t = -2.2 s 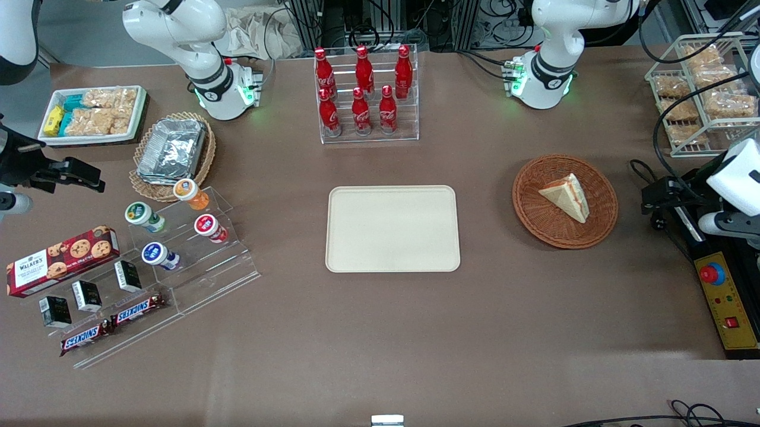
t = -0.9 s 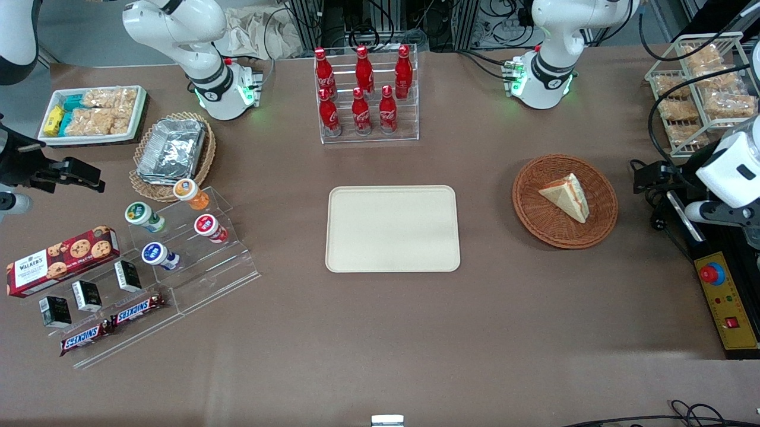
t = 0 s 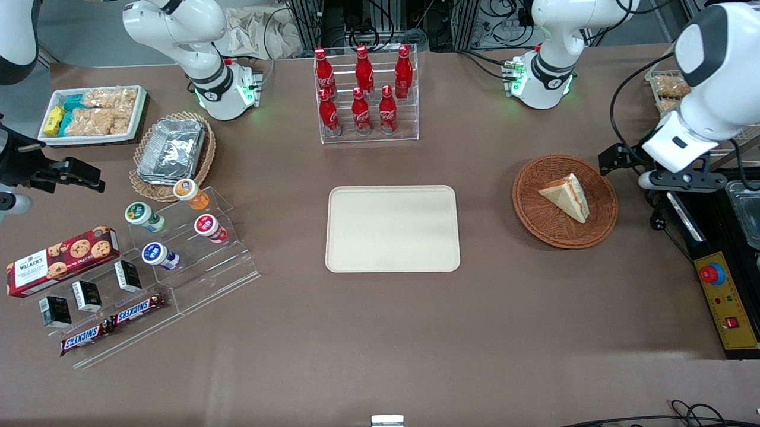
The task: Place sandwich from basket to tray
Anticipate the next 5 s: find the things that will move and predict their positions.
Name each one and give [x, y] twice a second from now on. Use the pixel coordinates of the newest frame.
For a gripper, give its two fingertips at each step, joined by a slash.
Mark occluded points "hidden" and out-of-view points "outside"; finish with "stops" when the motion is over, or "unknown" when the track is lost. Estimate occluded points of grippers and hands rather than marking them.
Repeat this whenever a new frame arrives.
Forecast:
triangular wrapped sandwich: [566, 197] [566, 197] [566, 197] [566, 197] [566, 197] [566, 197] [566, 197] [579, 195] [602, 191] [602, 193] [542, 200]
gripper: [603, 173]/[644, 175] [590, 168]/[628, 164] [574, 177]/[604, 165] [573, 191]/[593, 172] [568, 200]/[582, 177] [556, 202]/[569, 179] [554, 199]/[562, 185] [559, 197]/[563, 189] [588, 185]/[594, 177] [596, 183]/[605, 176] [528, 182]/[539, 178]

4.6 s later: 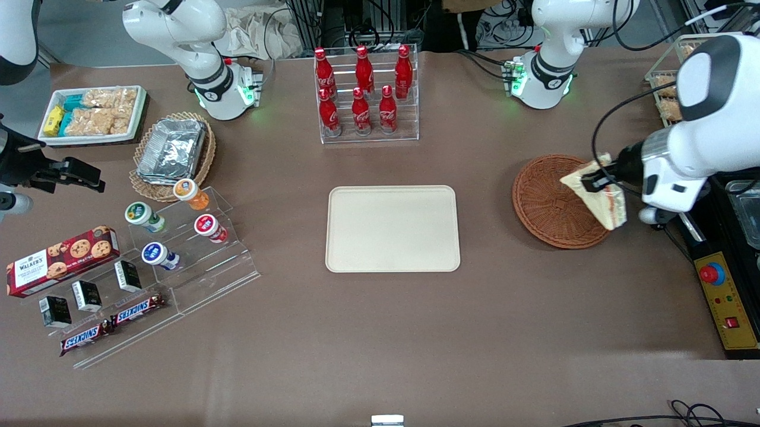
triangular wrapped sandwich: [600, 193] [525, 202] [476, 219] [465, 222] [454, 225] [445, 227] stops
gripper: [582, 183]/[592, 177] [511, 186]/[522, 183] [468, 203]/[479, 202] [447, 209]/[457, 208] [441, 213]/[451, 212] [440, 214]/[450, 213] [431, 218]/[457, 215] [436, 223]/[468, 218] [464, 220]/[500, 212] [534, 229]/[573, 221] [597, 224]/[641, 222]

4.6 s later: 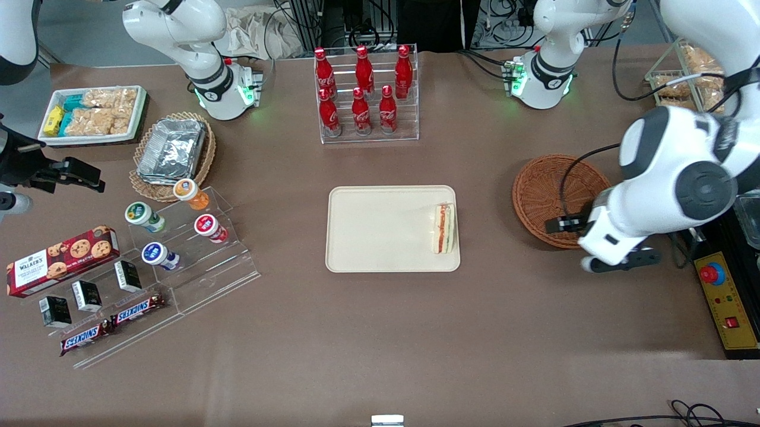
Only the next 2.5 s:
gripper: [553, 229]/[592, 222] [613, 222]/[658, 220] [664, 204]/[716, 204] stops

